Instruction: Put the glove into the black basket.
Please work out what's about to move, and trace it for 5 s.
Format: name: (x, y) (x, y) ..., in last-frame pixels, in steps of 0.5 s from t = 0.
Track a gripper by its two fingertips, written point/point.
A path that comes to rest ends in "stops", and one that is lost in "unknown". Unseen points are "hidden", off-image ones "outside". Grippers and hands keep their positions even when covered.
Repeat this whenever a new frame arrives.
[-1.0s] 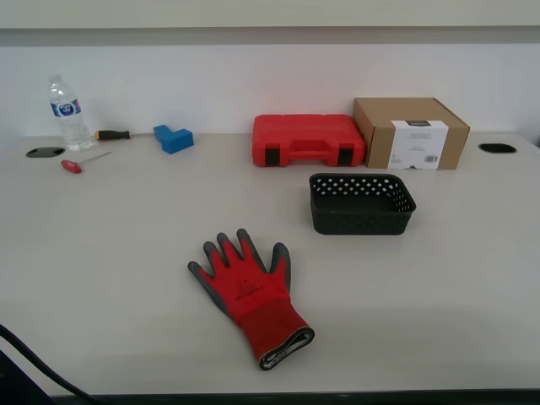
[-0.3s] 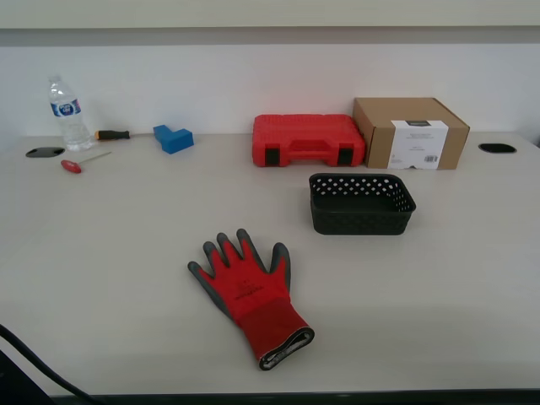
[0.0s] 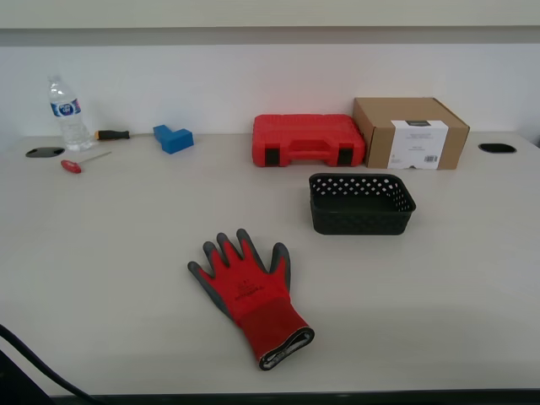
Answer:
red and black work glove: (251, 296) (251, 296) (251, 296) (251, 296) (251, 296) (251, 296) (251, 295) (244, 254) (288, 157) (352, 160) (352, 198)
robot's right gripper: outside (431, 31)/(431, 31) (309, 126)/(309, 126) (243, 216)/(244, 216) (242, 262)/(246, 260) (235, 253)/(254, 239) (245, 274)/(251, 269) (224, 221)/(224, 221) (272, 118)/(272, 117) (341, 129)/(342, 129) (340, 181)/(341, 181)

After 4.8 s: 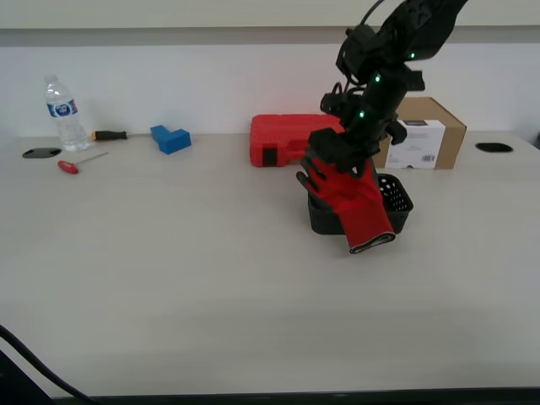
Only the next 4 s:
robot's right gripper: (339, 174)/(339, 174) (342, 179)/(347, 178) (331, 132)/(344, 130) (331, 84)/(343, 82) stops

